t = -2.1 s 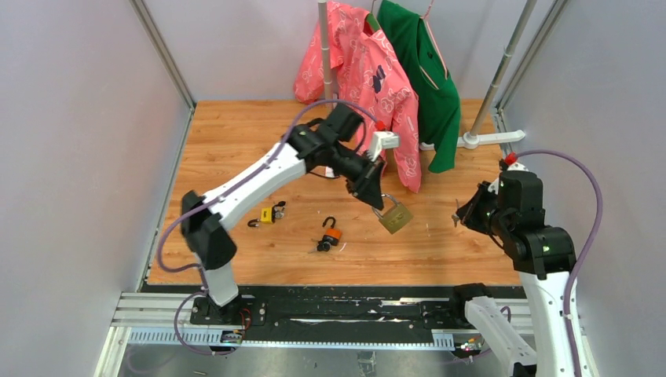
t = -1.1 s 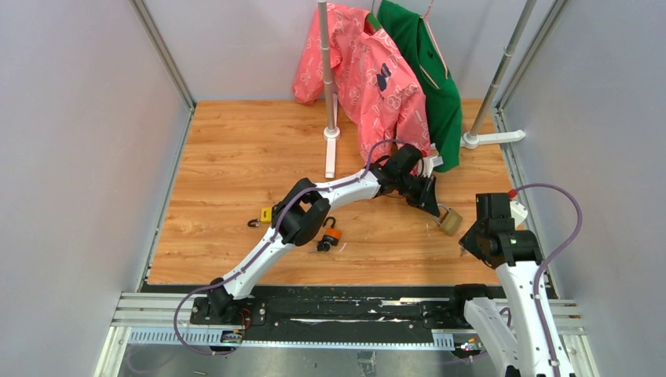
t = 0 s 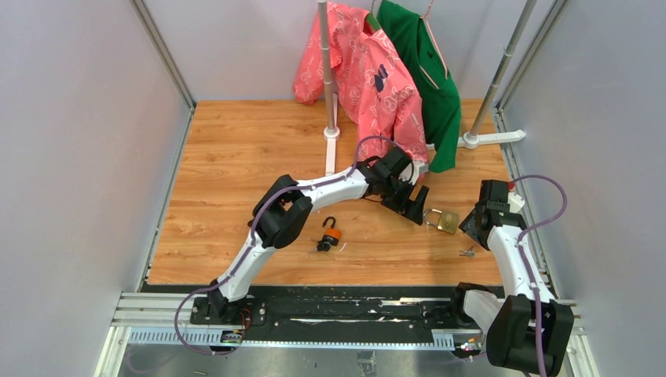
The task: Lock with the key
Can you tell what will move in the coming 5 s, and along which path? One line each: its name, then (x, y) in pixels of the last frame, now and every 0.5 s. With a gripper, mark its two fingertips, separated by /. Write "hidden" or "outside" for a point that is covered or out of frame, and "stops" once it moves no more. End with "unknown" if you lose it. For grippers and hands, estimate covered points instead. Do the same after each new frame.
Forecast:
black-headed keys of orange padlock: (324, 247) (324, 247) (324, 247) (324, 247) (325, 248) (340, 259) (352, 257) (356, 251) (357, 244) stops
robot's left gripper: (403, 214)/(422, 223) (357, 224)/(377, 241) (281, 210)/(309, 216) (256, 209)/(287, 209) (250, 212)/(281, 211) (255, 216)/(286, 213) (300, 211)/(318, 222) (315, 210)/(320, 230) (318, 216)/(320, 235) (320, 218)/(321, 233) (323, 223)/(324, 232)
robot's right gripper: (468, 231)/(482, 242) (436, 211)/(453, 217) (356, 242)/(378, 236) (333, 233)/(357, 234) (326, 234)/(344, 238) (332, 240)/(345, 238) (341, 242)/(349, 234) (339, 244)/(341, 235) (338, 238)/(340, 230) stops

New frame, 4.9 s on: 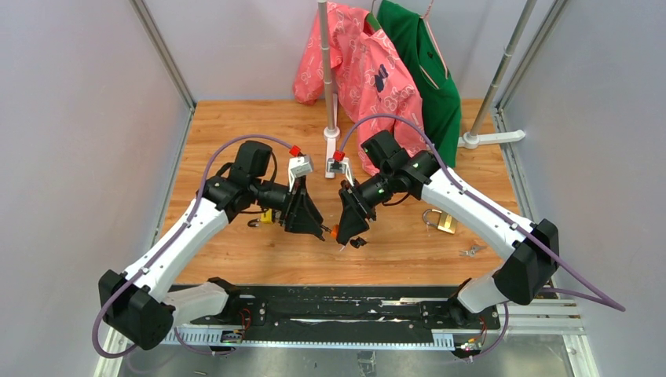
orange padlock: (334, 231) (333, 221) (331, 197) (332, 174) (333, 169) (335, 165) (335, 162) (334, 161) (333, 164) (331, 167) (327, 164)
black-headed keys of orange padlock: (356, 243) (355, 232) (352, 209) (357, 182) (357, 177) (361, 187) (358, 181) stops
robot's left gripper: (322, 221)/(323, 232) (323, 225)/(323, 226) (320, 199)/(321, 199) (319, 173)/(319, 173) (320, 170)/(321, 171) (322, 165)/(322, 165) (321, 161)/(322, 161) (321, 160)/(321, 160) (318, 163)/(318, 163) stops
robot's right gripper: (337, 238)/(339, 231) (336, 234)/(337, 228) (339, 205)/(349, 185) (338, 207)/(348, 175) (344, 170)/(355, 140) (337, 174)/(335, 154) (334, 167)/(331, 157) (332, 167)/(328, 161) (331, 167)/(330, 163) (330, 167)/(329, 164) (322, 165)/(322, 161)

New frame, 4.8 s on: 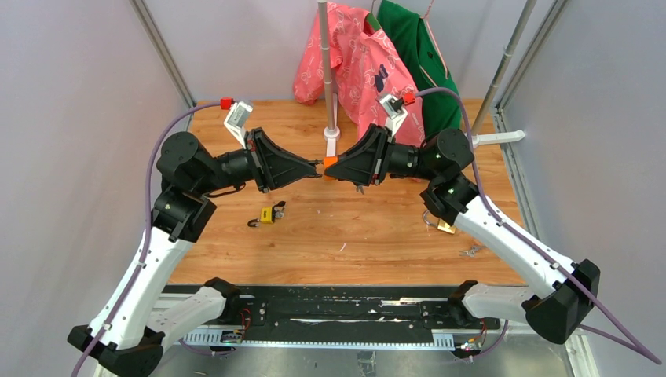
black-headed keys of orange padlock: (359, 184) (355, 179) (351, 176) (347, 179) (350, 184) (362, 185) (365, 187) (362, 188) (361, 188) (359, 185) (356, 183)
robot's right gripper: (326, 168)/(325, 165) (319, 161)/(318, 157) (315, 160)/(314, 156) (312, 162)/(311, 157) (316, 173)/(315, 165) (332, 174)/(331, 166) (334, 172)/(333, 168) (334, 173)/(334, 170) (333, 173)/(333, 170) (329, 169)/(329, 166) (325, 168)/(325, 166)

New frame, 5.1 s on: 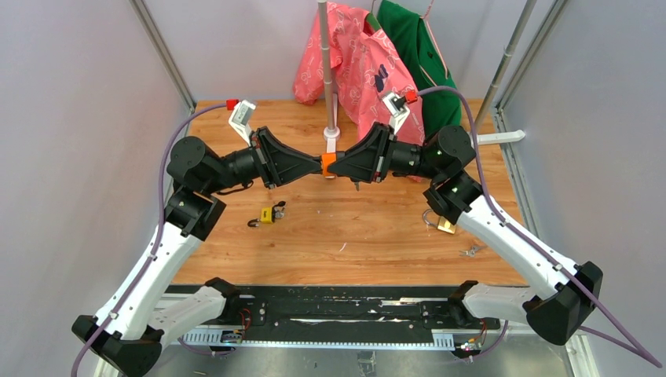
orange padlock: (329, 164) (328, 157) (333, 161) (331, 188) (332, 213) (335, 232) (335, 233) (347, 231) (362, 229) (376, 229) (376, 228)
black-headed keys of orange padlock: (356, 182) (356, 176) hidden (343, 210) (346, 227) (349, 246) (351, 251) (371, 260) (393, 264) (409, 262) (403, 265)
robot's left gripper: (324, 164)/(324, 164) (325, 158)/(326, 159) (324, 155)/(325, 156) (323, 179)/(323, 179) (330, 219)/(330, 220) (330, 225)/(330, 225) (331, 225)/(331, 225) (341, 216)/(341, 217) (368, 221)/(368, 222) (375, 223)/(376, 223) (374, 218)/(380, 222)
robot's right gripper: (325, 168)/(324, 165) (323, 161)/(323, 158) (323, 159)/(324, 154) (351, 199)/(357, 183) (363, 239)/(368, 221) (346, 252)/(348, 240) (343, 247)/(343, 246) (365, 271)/(366, 271) (399, 246)/(399, 245) (408, 250)/(408, 250) (401, 255)/(401, 255)

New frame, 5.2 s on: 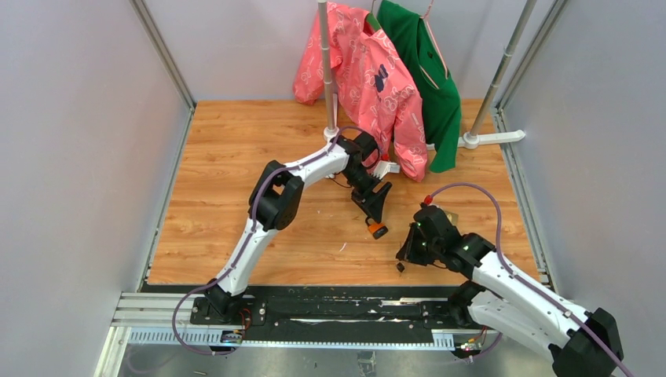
yellow padlock: hidden hidden (264, 217) (264, 217) (264, 217) (264, 217) (267, 215) (267, 206) (267, 201) (259, 203) (262, 191)
robot's left gripper: (371, 216)/(381, 222) (358, 202)/(372, 214) (300, 202)/(324, 214) (236, 219)/(269, 213) (231, 238)/(247, 222) (242, 235)/(254, 216) (251, 223)/(254, 218) (251, 205)/(253, 204) (255, 196)/(256, 194) (246, 195)/(247, 194) (245, 186)/(247, 184)
robot's right gripper: (399, 255)/(400, 255) (395, 247)/(408, 249) (362, 230)/(375, 226) (304, 217)/(316, 209) (312, 224)/(324, 216) (328, 227)/(341, 218) (330, 226)/(343, 218) (330, 227)/(342, 219) (313, 215)/(329, 209) (304, 215)/(322, 204) (294, 218)/(311, 201)

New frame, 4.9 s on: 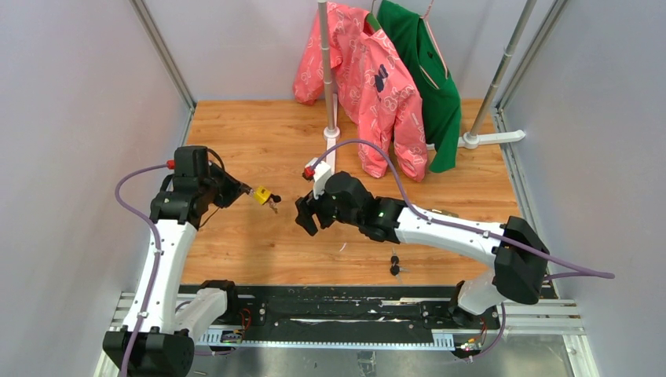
yellow padlock: (260, 194) (273, 177) (296, 186) (305, 201) (298, 195) (301, 182) (296, 179) (290, 179) (290, 175) (291, 159) (280, 156)
black-headed keys of yellow padlock: (274, 202) (287, 185) (307, 203) (317, 215) (300, 223) hidden (305, 203) (287, 202) (288, 201) (294, 181) (285, 179)
robot's left gripper: (245, 188)/(246, 186) (261, 170)/(262, 169) (285, 175)/(286, 176) (292, 189)/(293, 191) (292, 174)/(292, 175) (290, 165)/(291, 166) (288, 160)/(289, 161) (286, 152)/(287, 153) (290, 156)/(291, 156) (283, 139)/(284, 139) (265, 137)/(265, 136)
robot's right gripper: (296, 220)/(314, 203) (294, 189)/(310, 177) (308, 189)/(322, 177) (315, 195)/(317, 180) (311, 234)/(304, 218) (309, 213)/(311, 193) (294, 200)/(303, 187) (284, 207)/(293, 192) (273, 188)/(283, 176) (321, 184)/(339, 169) (289, 168)/(309, 153)

